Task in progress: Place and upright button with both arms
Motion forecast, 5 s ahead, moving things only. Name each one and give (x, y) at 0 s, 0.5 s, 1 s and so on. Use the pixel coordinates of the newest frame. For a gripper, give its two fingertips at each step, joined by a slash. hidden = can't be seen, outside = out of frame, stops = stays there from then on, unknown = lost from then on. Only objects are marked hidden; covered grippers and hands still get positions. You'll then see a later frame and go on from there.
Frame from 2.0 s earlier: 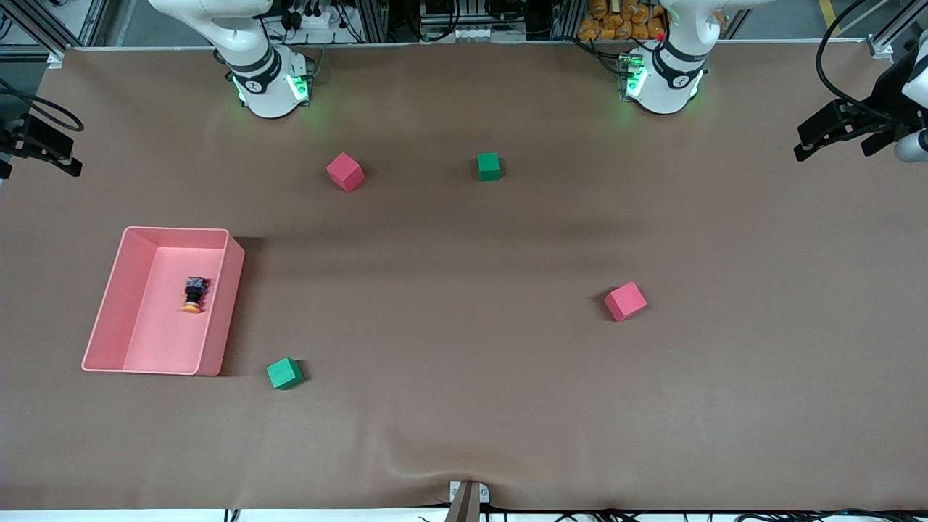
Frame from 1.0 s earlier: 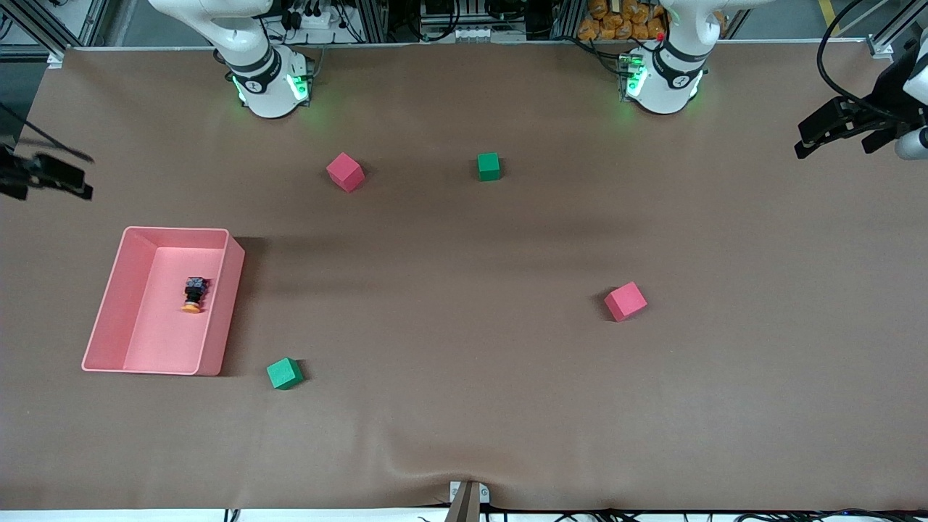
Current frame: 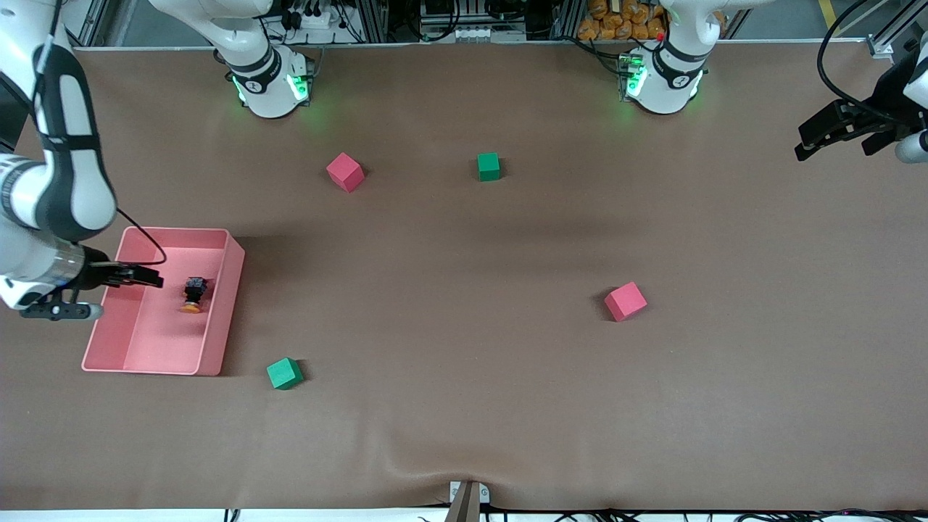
black push button with orange cap: (194, 294) (194, 294) (194, 294) (193, 294) (185, 294) (213, 296) (253, 298) (397, 305) (485, 289) (490, 280) (490, 280)
robot's left gripper: (800, 156)/(862, 150) (800, 157)/(862, 151) (800, 157)/(862, 151) (801, 157)/(863, 151) (801, 157)/(863, 151) (801, 157)/(863, 151) (800, 157)/(862, 151) (799, 157)/(861, 150) (798, 157)/(860, 151) (740, 170)/(800, 170) (667, 199)/(722, 203)
robot's right gripper: (119, 282)/(158, 283) (142, 295)/(179, 296) (156, 300)/(192, 302) (169, 300)/(201, 303) (177, 306)/(191, 306) (145, 304)/(160, 304) (229, 311)/(247, 313) (389, 321)/(406, 321) (474, 299)/(490, 296) (480, 292)/(495, 289) (456, 310)/(496, 305)

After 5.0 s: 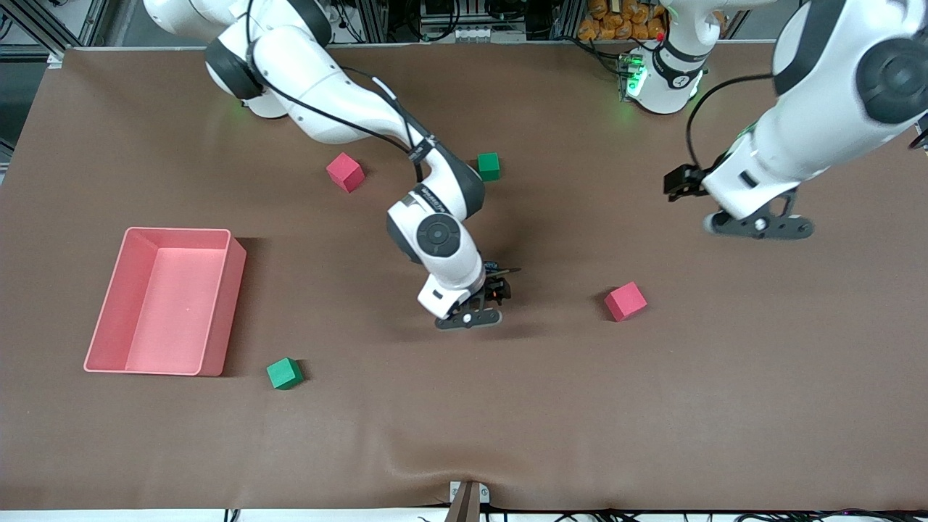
robot's left gripper: (672, 197)/(727, 201) (630, 214)/(679, 220) (587, 228)/(634, 234) (548, 246)/(591, 253) (500, 261)/(538, 266) (480, 273)/(512, 276) (474, 272)/(504, 275) (473, 268)/(500, 272) (477, 269)/(499, 271) (477, 271)/(493, 271) (472, 278)/(489, 274)
robot's right gripper: (460, 308)/(497, 303) (373, 335)/(417, 338) (210, 318)/(256, 327) (70, 237)/(124, 253) (18, 176)/(71, 193) (21, 173)/(75, 186) (9, 177)/(66, 192) (1, 177)/(57, 193) (8, 174)/(64, 190) stops

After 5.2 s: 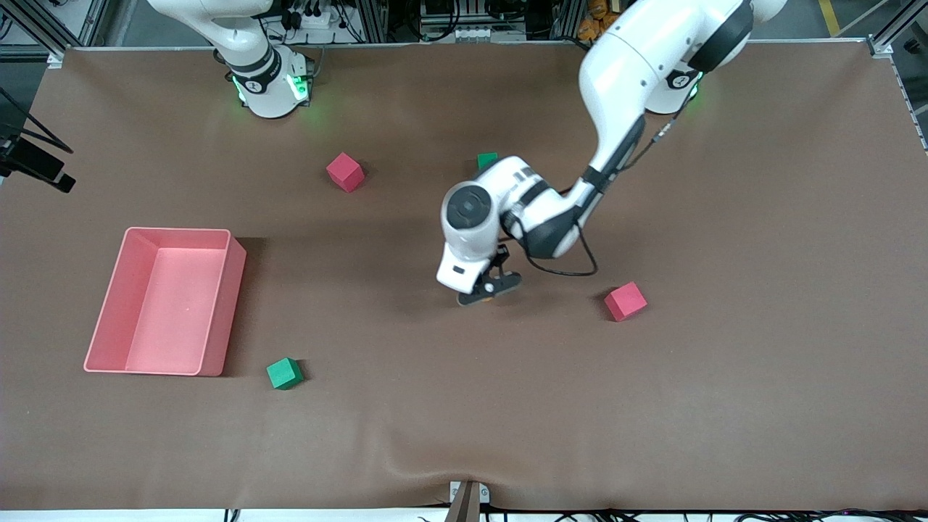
robot's left gripper: (467, 277)/(484, 271) (446, 270)/(460, 262) (430, 274)/(446, 268) (432, 281)/(448, 277) (429, 277)/(451, 272) (412, 232)/(446, 219) (416, 186)/(455, 165) (546, 198)/(598, 173) (755, 199)/(814, 181) (780, 191)/(839, 180) (779, 187)/(840, 180)

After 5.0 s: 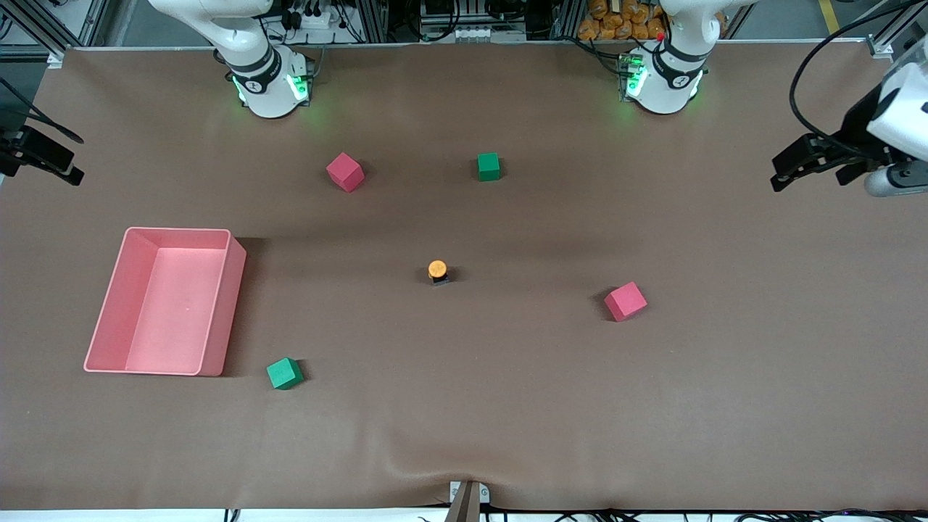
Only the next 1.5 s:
robot's left gripper: (776, 187)/(837, 180) (793, 186)/(855, 179) (803, 183)/(865, 176) (803, 175)/(865, 170)

